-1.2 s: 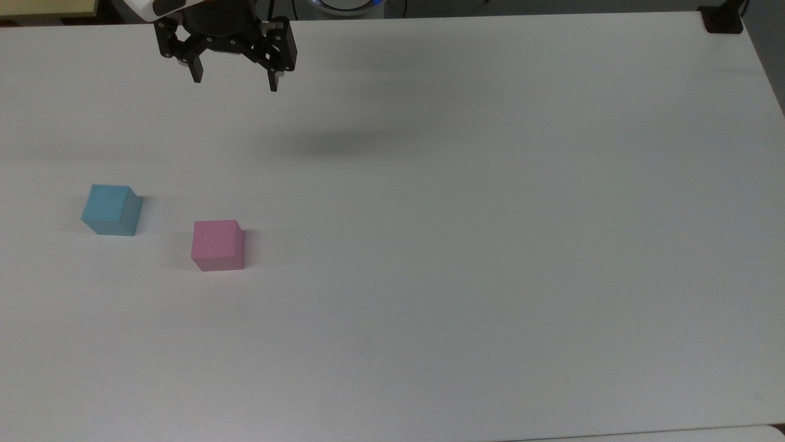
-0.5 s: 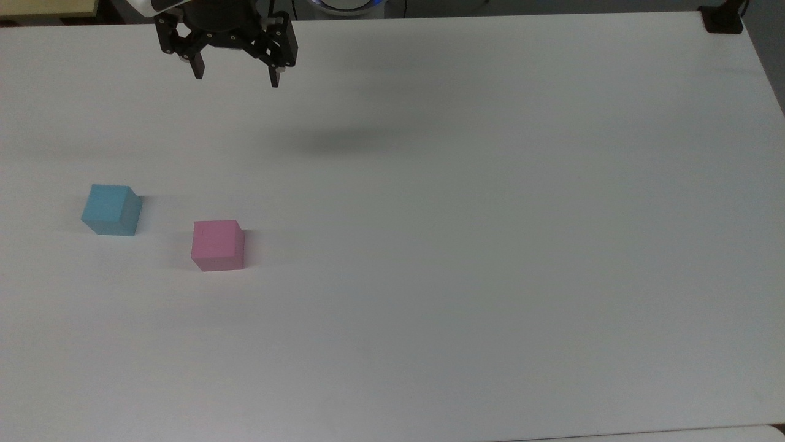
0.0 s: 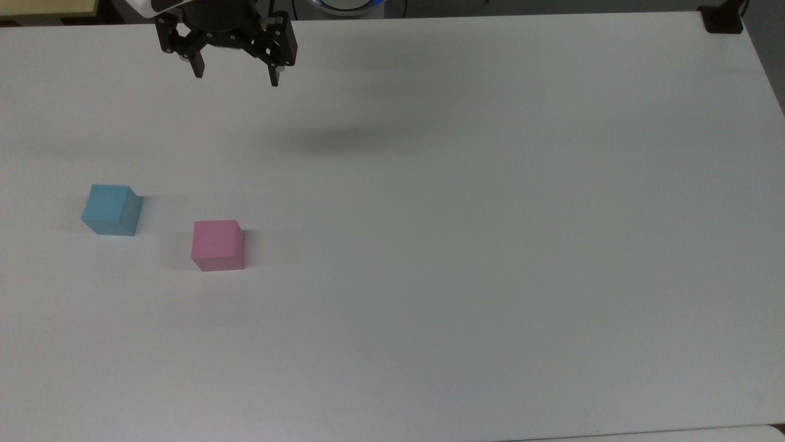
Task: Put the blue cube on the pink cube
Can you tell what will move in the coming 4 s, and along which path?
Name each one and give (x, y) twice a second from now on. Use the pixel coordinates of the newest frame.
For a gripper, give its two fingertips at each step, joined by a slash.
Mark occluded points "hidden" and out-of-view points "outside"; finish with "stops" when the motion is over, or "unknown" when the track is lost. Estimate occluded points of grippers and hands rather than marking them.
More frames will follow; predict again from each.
blue cube: (112, 210) (112, 210) (112, 210) (111, 210) (110, 210) (146, 220) (187, 232) (202, 230) (205, 227)
gripper: (202, 72)/(271, 80) (153, 93)/(220, 97) (93, 151)/(153, 159) (79, 183)/(135, 192) (95, 191)/(146, 199) (99, 205)/(134, 210) (174, 219)/(210, 221) (191, 218)/(226, 220) (178, 209)/(237, 212)

